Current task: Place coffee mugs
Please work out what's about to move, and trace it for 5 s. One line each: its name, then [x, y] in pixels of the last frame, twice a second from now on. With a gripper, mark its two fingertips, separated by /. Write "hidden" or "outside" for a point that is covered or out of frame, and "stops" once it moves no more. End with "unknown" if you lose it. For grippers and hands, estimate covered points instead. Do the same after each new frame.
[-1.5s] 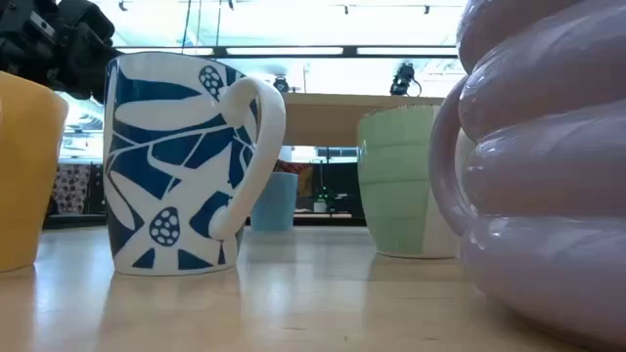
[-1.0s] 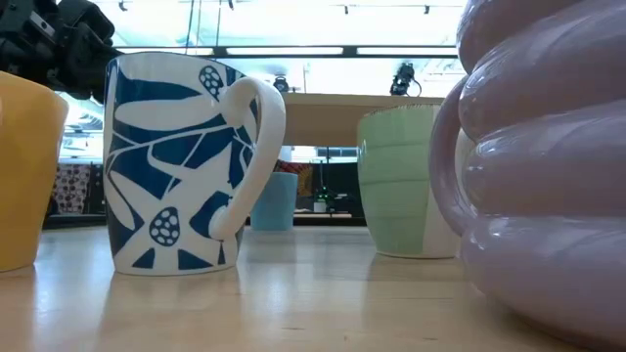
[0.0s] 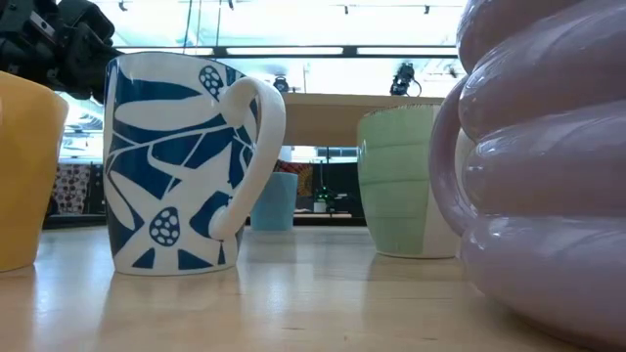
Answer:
robot's left gripper: [165, 81]/[155, 70] [165, 77]/[156, 66] [166, 35]/[156, 21] [164, 19]/[154, 4] outside [157, 11]/outside [158, 16]/[145, 3] [159, 28]/[146, 15] [157, 29]/[143, 18] [168, 41]/[159, 32] [169, 35]/[162, 26]
robot's right gripper: outside outside outside outside outside outside outside outside outside outside/[399, 11] [427, 17]/[422, 46]

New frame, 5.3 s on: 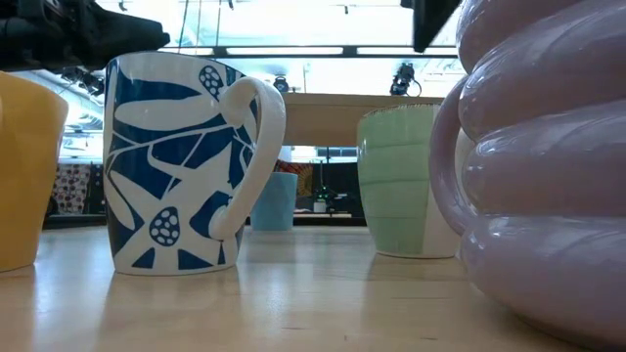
robot's left gripper: [169, 36]/[162, 27] [171, 39]/[164, 29] [173, 41]/[168, 32] [173, 40]/[168, 31] [173, 40]/[168, 31] [173, 39]/[168, 30] [173, 39]/[168, 30] [173, 39]/[168, 30] [173, 40]/[168, 31] [174, 47]/[169, 38] [174, 50]/[169, 41]
robot's right gripper: [436, 11]/[426, 39] [551, 13]/[541, 41] outside/[624, 98] outside/[621, 94] outside outside outside outside outside outside [425, 14]/[425, 17]

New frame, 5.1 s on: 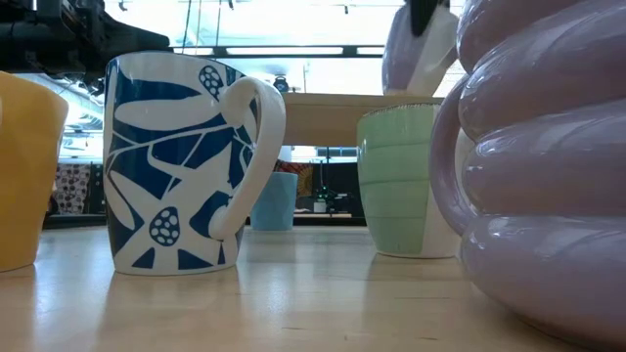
lavender and white mug: [421, 52] [412, 69] [412, 79] stops
robot's left gripper: [174, 50]/[169, 41] [174, 51]/[169, 42] [174, 54]/[169, 44] [174, 54]/[169, 44] [174, 54]/[169, 44] [174, 58]/[169, 48] [174, 61]/[169, 52] stops
robot's right gripper: [417, 27]/[418, 29] [410, 51]/[410, 53] [412, 63]/[412, 65] [412, 63]/[412, 65] [413, 58]/[412, 66] [417, 44]/[415, 61] [408, 19]/[407, 37] [409, 14]/[407, 31] [433, 14]/[433, 28] [458, 19]/[461, 29] [459, 42]/[466, 51]

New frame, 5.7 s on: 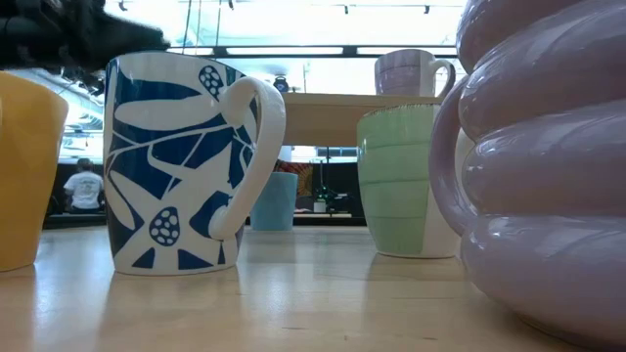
robot's left gripper: [169, 38]/[161, 27] [160, 22]/[149, 11] [163, 28]/[154, 15] [163, 29]/[154, 17] [163, 34]/[154, 21] [163, 33]/[154, 21] [163, 34]/[154, 22] [163, 39]/[154, 28] [163, 43]/[154, 33] stops
robot's right gripper: [464, 38]/[468, 43] [472, 54]/[474, 57] [450, 55]/[457, 55] [453, 76]/[460, 70] [460, 82]/[459, 72] [450, 54]/[450, 53] [442, 21]/[442, 27] [396, 4]/[401, 12] outside/[384, 1] outside outside/[369, 10]

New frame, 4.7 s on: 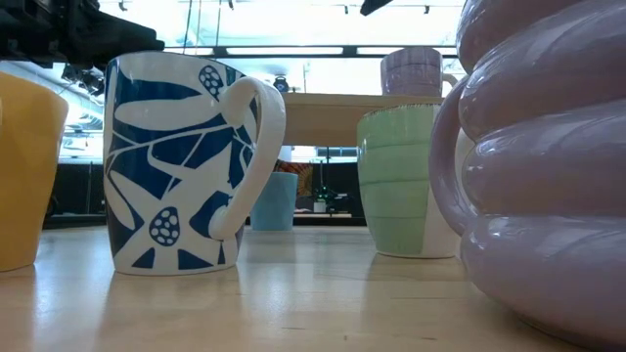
robot's right gripper: outside/[364, 5] [367, 6]/[373, 20] [377, 15]/[383, 30] [381, 14]/[387, 27] [398, 52]/[403, 59] [403, 63]/[405, 71] [419, 66]/[414, 69] [428, 66]/[423, 68] [427, 66]/[420, 68] [427, 69]/[415, 73] [420, 49]/[404, 57]

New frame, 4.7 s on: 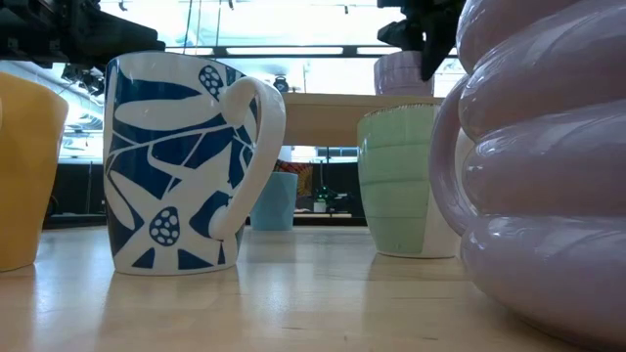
lavender and white mug: [404, 80] [404, 80] [404, 80] [406, 80] [414, 82] [423, 83] [427, 84] stops
robot's right gripper: [429, 69]/[413, 74] [408, 45]/[397, 55] [390, 60]/[387, 71] [396, 70]/[394, 80] [421, 75]/[417, 82] [439, 79]/[436, 82] [443, 82]/[441, 84] [448, 86]/[444, 89] [445, 73]/[436, 83] [449, 58]/[440, 69] [453, 44]/[444, 56]

